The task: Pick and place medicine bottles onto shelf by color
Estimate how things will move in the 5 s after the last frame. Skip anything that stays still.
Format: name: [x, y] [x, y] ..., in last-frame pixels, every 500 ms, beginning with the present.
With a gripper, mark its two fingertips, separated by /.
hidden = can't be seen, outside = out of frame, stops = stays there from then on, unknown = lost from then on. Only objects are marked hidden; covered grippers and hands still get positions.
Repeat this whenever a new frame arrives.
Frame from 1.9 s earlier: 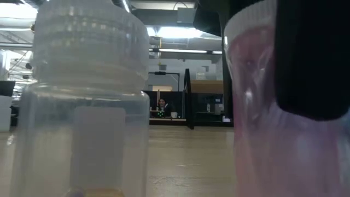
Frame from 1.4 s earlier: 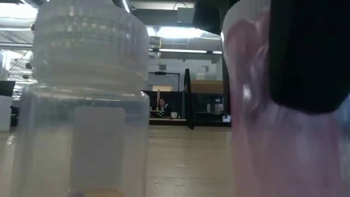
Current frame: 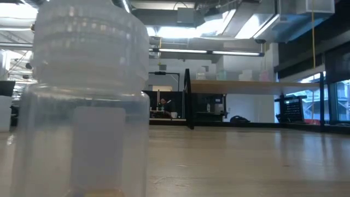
pink medicine bottle: hidden hidden [234, 6] [269, 22] [282, 47] [278, 60] [274, 66] [273, 68] [272, 71] stops
right gripper: outside outside outside [264, 20]/[275, 20] [277, 47]/[287, 45] [273, 60]/[284, 57] [269, 66]/[279, 62] [268, 68]/[278, 64] [268, 72]/[278, 69] stops

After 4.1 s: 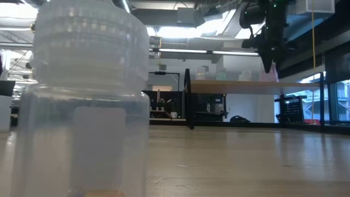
right gripper: [267, 73]/[278, 70] [267, 73]/[278, 71] [267, 73]/[277, 71] [267, 73]/[277, 72] [266, 73]/[276, 72] [266, 74]/[276, 73] [265, 77]/[276, 76] [265, 78]/[276, 76] [264, 77]/[276, 75] [262, 73]/[274, 71] [259, 65]/[270, 65]

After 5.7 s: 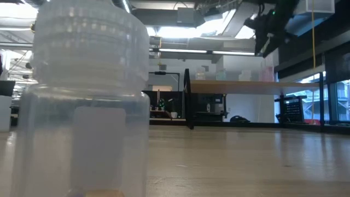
left gripper: outside outside outside outside [18, 23]/[36, 19] [8, 46]/[24, 43] [6, 56]/[20, 55] [24, 60]/[37, 57] [61, 59]/[82, 56] outside outside
right gripper: [256, 55]/[264, 57] [257, 11]/[267, 14] outside outside outside outside outside outside outside outside outside

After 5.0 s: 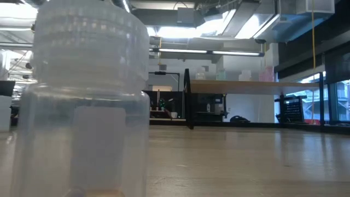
right gripper: outside outside outside outside outside outside outside outside outside [80, 32]/[126, 15] [73, 67]/[131, 50]

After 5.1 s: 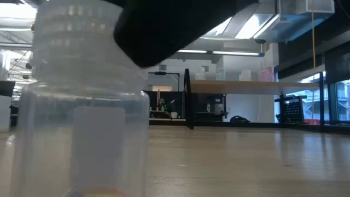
clear medicine bottle: [84, 107] [83, 107] [82, 107] [85, 107] [104, 28] [126, 1] [169, 2] [205, 12] [217, 47] [227, 35] [206, 48]
right gripper: [71, 74]/[132, 57] [60, 95]/[109, 88] [49, 116]/[87, 120] [59, 119]/[82, 124] outside outside outside outside [210, 45]/[222, 39] [221, 34]/[234, 32] [201, 45]/[214, 47]

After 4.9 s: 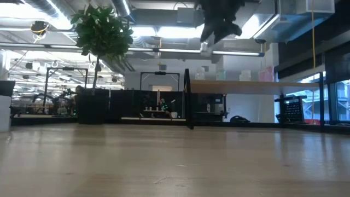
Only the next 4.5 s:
clear medicine bottle: [207, 45] [204, 60] [203, 68] [203, 69] stops
right gripper: [201, 42]/[214, 44] [199, 59]/[211, 58] [198, 66]/[210, 64] [197, 67]/[209, 65] [197, 67]/[209, 65] [196, 66]/[208, 63] [194, 63]/[204, 61] [192, 60]/[199, 61] outside outside

